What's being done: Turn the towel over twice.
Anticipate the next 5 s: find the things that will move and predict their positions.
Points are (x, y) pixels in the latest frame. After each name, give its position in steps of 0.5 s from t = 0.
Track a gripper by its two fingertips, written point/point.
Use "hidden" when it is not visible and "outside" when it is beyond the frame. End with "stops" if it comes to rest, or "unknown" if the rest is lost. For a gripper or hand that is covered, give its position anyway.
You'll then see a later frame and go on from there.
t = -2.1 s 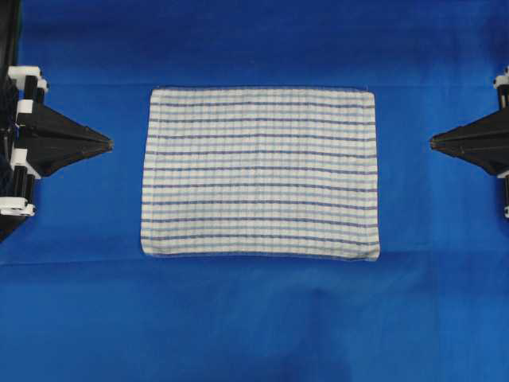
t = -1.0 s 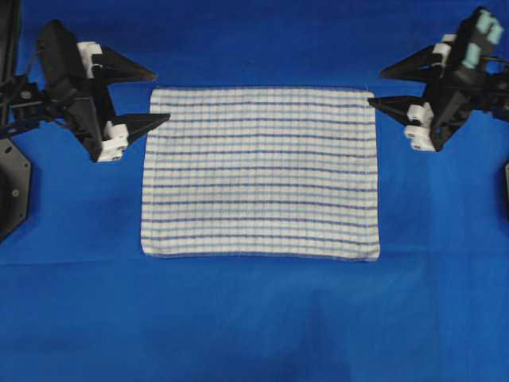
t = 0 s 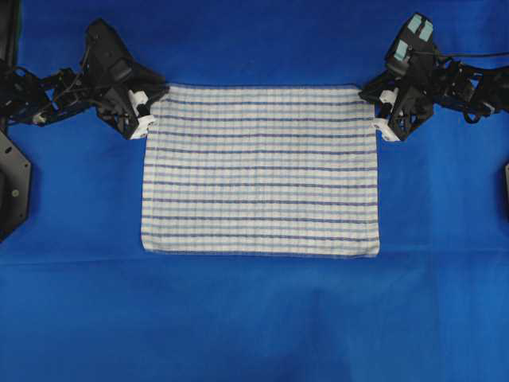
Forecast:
blue-striped white towel: (260, 171) (262, 139) (263, 107) (261, 70) (259, 33) (260, 94) (260, 135) (259, 158) (259, 161) (260, 166) (261, 168)
robot's left gripper: (160, 80)/(167, 91) (162, 83)/(164, 87) (154, 15)/(157, 19) outside outside (145, 105)/(146, 111) (142, 194)/(142, 199) (146, 227)/(145, 233) (149, 222)/(146, 236) (156, 207)/(146, 250) (133, 147)/(127, 196)
robot's right gripper: (361, 99)/(370, 84) (359, 93)/(367, 80) (370, 24)/(381, 11) outside outside (389, 139)/(393, 121) (380, 216)/(383, 200) (380, 238)/(382, 221) (373, 235)/(376, 218) (364, 244)/(368, 198) (368, 192)/(370, 137)

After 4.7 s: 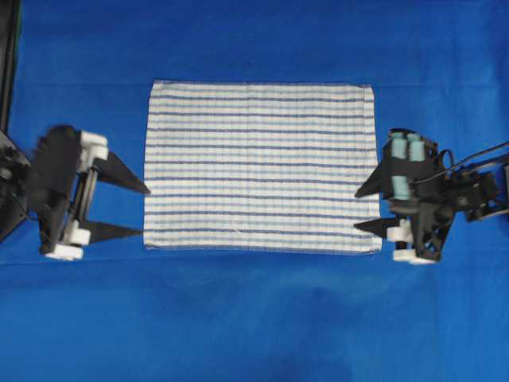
blue-striped white towel: (261, 168) (261, 168) (261, 168) (261, 168) (261, 168) (261, 168) (261, 165) (264, 140) (265, 78) (265, 28) (269, 46)
robot's left gripper: (154, 192)/(145, 237) (118, 133)/(113, 184) (112, 130)/(109, 181) (118, 103)/(122, 151) (140, 74)/(155, 118) (159, 69)/(175, 107) (163, 90)/(165, 95) (164, 61)/(167, 66) outside/(169, 1) outside (141, 35)/(143, 42)
robot's right gripper: (358, 236)/(359, 186) (385, 160)/(390, 103) (398, 152)/(404, 97) (386, 123)/(399, 75) (359, 105)/(377, 67) (352, 105)/(371, 71) (358, 98)/(365, 85) (364, 73)/(372, 60) outside outside (408, 33)/(420, 12)

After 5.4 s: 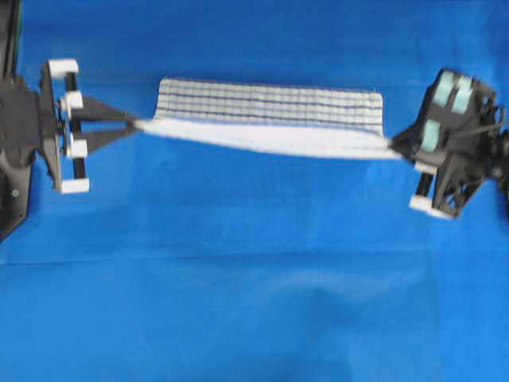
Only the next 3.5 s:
blue-striped white towel: (269, 118) (266, 140) (264, 162) (264, 166) (264, 172) (264, 177) stops
robot's left gripper: (142, 115)/(143, 122) (146, 202)/(145, 209) (156, 224)/(154, 230) (161, 227)/(160, 232) (162, 208)/(149, 258) (144, 177)/(131, 232) (98, 132)/(90, 191) (90, 125)/(83, 184)
robot's right gripper: (392, 149)/(399, 129) (378, 215)/(383, 197) (377, 239)/(381, 221) (374, 242)/(381, 215) (367, 247)/(377, 203) (369, 206)/(377, 154) (423, 157)/(434, 99) (424, 154)/(436, 98)

